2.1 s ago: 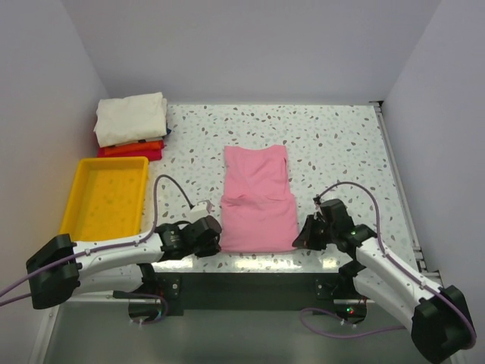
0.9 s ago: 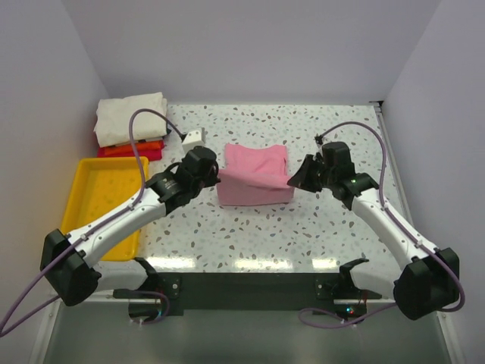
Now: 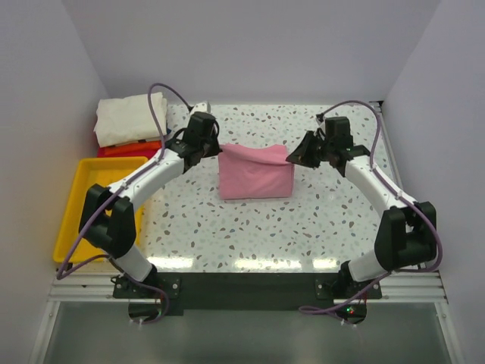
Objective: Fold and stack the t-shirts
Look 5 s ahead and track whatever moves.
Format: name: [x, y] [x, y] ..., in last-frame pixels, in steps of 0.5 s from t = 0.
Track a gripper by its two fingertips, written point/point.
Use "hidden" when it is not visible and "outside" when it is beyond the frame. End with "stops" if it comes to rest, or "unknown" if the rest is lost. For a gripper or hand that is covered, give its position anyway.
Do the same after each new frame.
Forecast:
robot's left gripper: [217, 147]/[217, 147] [219, 140]/[219, 140] [220, 139]/[220, 139] [217, 138]/[226, 136] [213, 142]/[236, 138] [235, 178]/[256, 179] [232, 182]/[253, 183] [225, 159]/[248, 160] [213, 162]/[236, 159] [216, 165]/[236, 163] [230, 163]/[241, 163]
robot's right gripper: [288, 159]/[289, 160] [286, 149]/[287, 149] [284, 146]/[285, 147] [282, 139]/[288, 143] [277, 134]/[292, 146] [266, 132]/[280, 144] [265, 134]/[278, 147] [278, 124]/[297, 133] [325, 166]/[349, 177] [328, 174]/[353, 185] [329, 177]/[354, 187]

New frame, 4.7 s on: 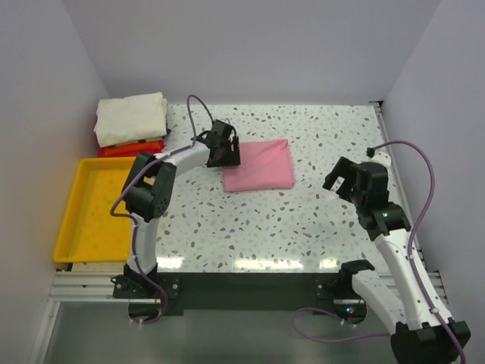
pink t-shirt: [258, 165] [260, 165] [239, 161] [205, 136] [172, 107] [160, 100] [149, 94] [146, 103] [141, 109] [136, 111] [134, 113]
robot's left gripper: [220, 165]/[238, 164] [235, 162]/[240, 162] [220, 156]/[221, 156] [175, 122]/[176, 122] [162, 87]/[163, 87] [146, 81]/[147, 81] [131, 80]/[132, 80] [119, 89]/[120, 89] [114, 103]/[115, 103] [108, 104]/[110, 104] [90, 100]/[117, 100]

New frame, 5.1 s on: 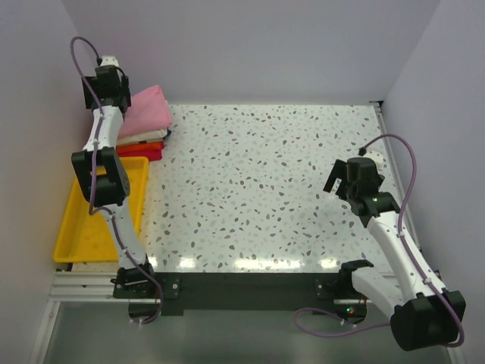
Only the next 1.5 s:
robot's left gripper: [91, 100]/[117, 99] [116, 78]/[145, 71] [164, 165]/[191, 158] [172, 196]/[199, 187]
robot's right gripper: [331, 183]/[357, 193] [326, 183]/[352, 192] [324, 184]/[350, 192] [325, 190]/[350, 200]

